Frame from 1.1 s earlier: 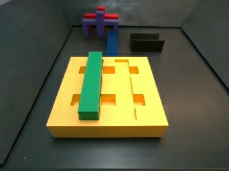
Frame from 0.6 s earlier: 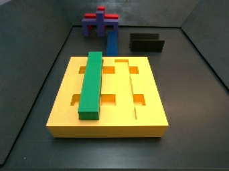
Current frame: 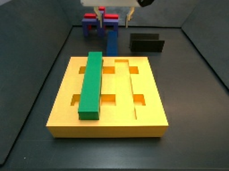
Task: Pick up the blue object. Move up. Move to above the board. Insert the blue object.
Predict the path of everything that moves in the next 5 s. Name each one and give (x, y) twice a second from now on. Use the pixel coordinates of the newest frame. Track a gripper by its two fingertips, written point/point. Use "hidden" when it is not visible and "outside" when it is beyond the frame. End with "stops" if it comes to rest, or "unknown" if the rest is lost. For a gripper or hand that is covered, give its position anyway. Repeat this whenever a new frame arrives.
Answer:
blue rectangular bar: (112, 45) (112, 45) (112, 45) (112, 45) (110, 45) (111, 45) (111, 44) (110, 40) (111, 32) hidden hidden
robot gripper: (101, 27)/(127, 27) (101, 41)/(124, 40) (100, 48)/(122, 47) (99, 51)/(121, 51) (104, 50)/(116, 50) (104, 50)/(116, 50) (104, 49)/(117, 49) (103, 44)/(116, 44) (104, 34)/(118, 34) outside outside

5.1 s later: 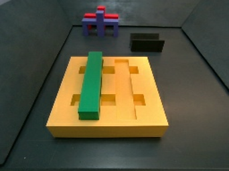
blue rectangular bar: hidden hidden (122, 1) (132, 28) (133, 60) (129, 77) (126, 84) (125, 85) (125, 86) stops
robot gripper: outside outside outside (116, 36)/(141, 35) (118, 60)/(141, 59) (116, 76)/(137, 76) (114, 82)/(134, 81) (113, 83)/(133, 83) (114, 84)/(133, 84) stops

